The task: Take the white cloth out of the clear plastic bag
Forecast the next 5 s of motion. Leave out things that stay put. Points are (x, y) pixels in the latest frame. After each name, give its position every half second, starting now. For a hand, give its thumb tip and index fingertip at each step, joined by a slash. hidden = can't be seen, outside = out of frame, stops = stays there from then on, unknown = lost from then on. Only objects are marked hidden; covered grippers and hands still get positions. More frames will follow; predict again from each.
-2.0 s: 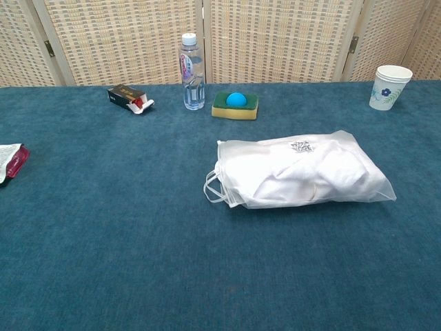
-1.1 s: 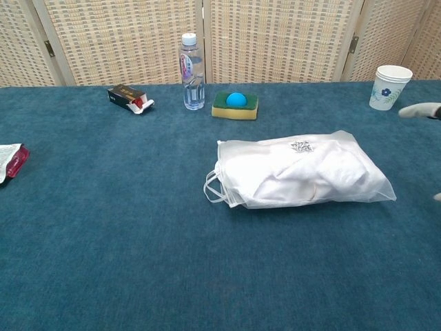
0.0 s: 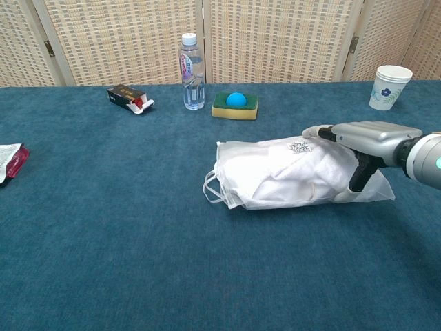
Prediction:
white cloth: (297, 172) (291, 170) (293, 148) (293, 75) (282, 37) (265, 24) (248, 14) (241, 8) (236, 9) (235, 8) (228, 6)
clear plastic bag: (301, 172) (298, 172) (301, 150) (304, 76) (294, 40) (278, 28) (260, 18) (252, 12) (246, 12) (246, 11) (240, 10)
left robot hand: outside outside outside outside (45, 37)/(55, 0) (97, 13)/(107, 0) outside outside (163, 2)/(165, 0) (156, 12)/(165, 0) outside
right robot hand: (334, 200)/(302, 134) (327, 197)/(303, 150) (326, 170)/(311, 128) (340, 104)/(328, 52) (336, 69)/(324, 8) (320, 57)/(308, 0) (305, 48)/(293, 0) (298, 44)/(287, 0) (292, 43)/(281, 0) (292, 42)/(282, 0) (288, 41)/(278, 0)

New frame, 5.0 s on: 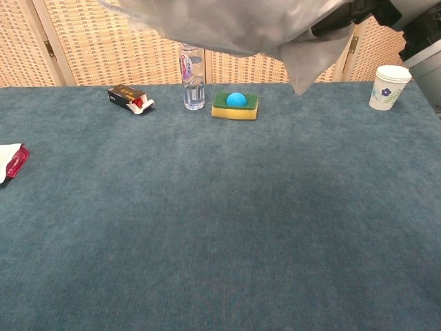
white cloth: (228, 6) (226, 8) (239, 26) (248, 47) (253, 88) (253, 150) (249, 170) (243, 170) (245, 177) stops
clear plastic bag: (240, 10) (243, 13) (283, 36) (304, 59) (302, 96) (292, 152) (291, 170) (289, 176) (287, 193) stops
left robot hand: outside outside (126, 0)/(143, 0) (147, 21)/(163, 0) (190, 61)/(202, 30) (215, 110)/(224, 76) (212, 129)/(221, 97) (199, 128)/(208, 98) (198, 130)/(209, 101) (200, 131)/(210, 103) (200, 132)/(210, 104)
right robot hand: (288, 41)/(278, 0) (291, 47)/(281, 1) (322, 69)/(308, 5) (340, 92)/(330, 27) (336, 121)/(314, 59) (336, 148)/(295, 66) (339, 157)/(295, 69) (353, 168)/(315, 91) (387, 192)/(352, 140) (385, 190)/(357, 154) (360, 179)/(334, 150)

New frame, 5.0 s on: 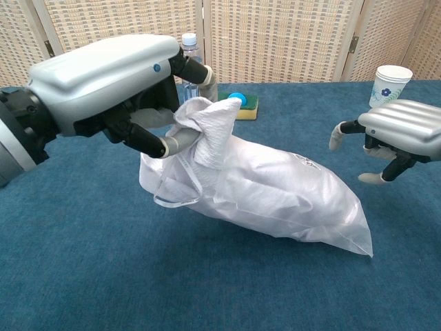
white cloth: (245, 180) (244, 181) (244, 182) (244, 182) (242, 181) (238, 164) (217, 154) (199, 163) (199, 173) (201, 175) (201, 176)
clear plastic bag: (287, 196) (287, 197) (287, 197) (287, 197) (285, 192) (298, 179) (335, 166) (373, 156) (396, 141) (404, 133) (390, 149)
left robot hand: (200, 132)/(209, 104) (196, 134)/(207, 106) (196, 136)/(207, 108) (196, 136)/(207, 108) (192, 139)/(202, 112) (157, 124)/(165, 98) (132, 108)/(139, 82) (122, 100)/(127, 75) (115, 98)/(120, 74) (112, 94)/(122, 70) (114, 88)/(136, 66)
right robot hand: (358, 178)/(332, 150) (340, 179)/(311, 154) (336, 191)/(303, 166) (332, 190)/(303, 175) (329, 186)/(314, 178) (353, 179)/(333, 167) (395, 159)/(372, 143) (432, 135)/(412, 119) outside outside (440, 117)/(424, 79)

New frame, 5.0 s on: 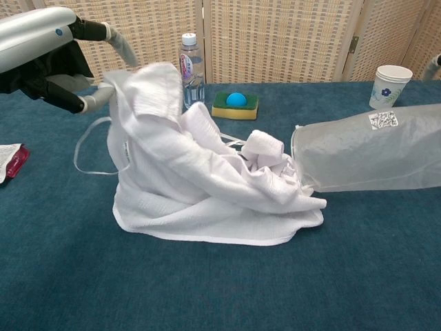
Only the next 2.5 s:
white cloth: (201, 176) (208, 198) stops
clear plastic bag: (390, 149) (387, 150) (393, 158) (393, 166) stops
left robot hand: (114, 88)/(136, 66) (103, 121)/(127, 19) (96, 121)/(123, 34) (70, 96)/(86, 30) (16, 72)/(14, 42) outside
right robot hand: (440, 117)/(424, 79) (440, 121)/(414, 46) (440, 141)/(427, 72) (440, 110)/(422, 36) outside outside

